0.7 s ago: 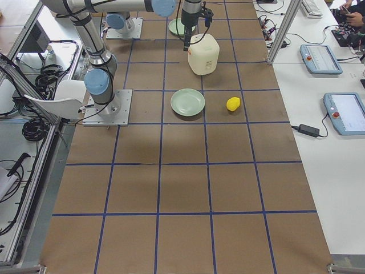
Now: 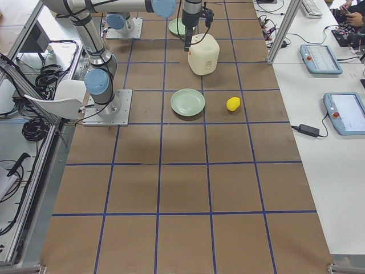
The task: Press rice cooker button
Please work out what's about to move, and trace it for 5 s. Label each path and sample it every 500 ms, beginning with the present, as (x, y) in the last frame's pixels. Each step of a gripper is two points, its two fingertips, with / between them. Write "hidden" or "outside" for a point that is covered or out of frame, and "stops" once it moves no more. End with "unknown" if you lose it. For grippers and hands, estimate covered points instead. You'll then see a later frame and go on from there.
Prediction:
cream rice cooker lid: (204, 42) (204, 42) (204, 42) (204, 42) (204, 42) (204, 42) (204, 42) (204, 42) (202, 34) (199, 24) (200, 23)
robot gripper: (185, 51)/(188, 51) (191, 47)/(193, 47) (197, 42)/(199, 42) (203, 39)/(205, 39) (209, 43)/(211, 43) (208, 46)/(210, 46) (208, 47)/(210, 47) (208, 48)/(210, 48) (209, 38)/(212, 38) (211, 25)/(214, 25) (204, 30)/(207, 30)

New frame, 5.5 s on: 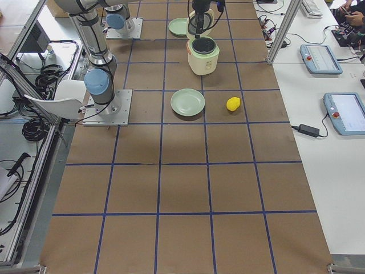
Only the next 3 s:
robot gripper: (196, 38)/(198, 38) (195, 44)/(197, 44) (197, 45)/(199, 45) (201, 43)/(203, 43) (197, 47)/(199, 47) (193, 51)/(195, 51) (192, 52)/(194, 52)

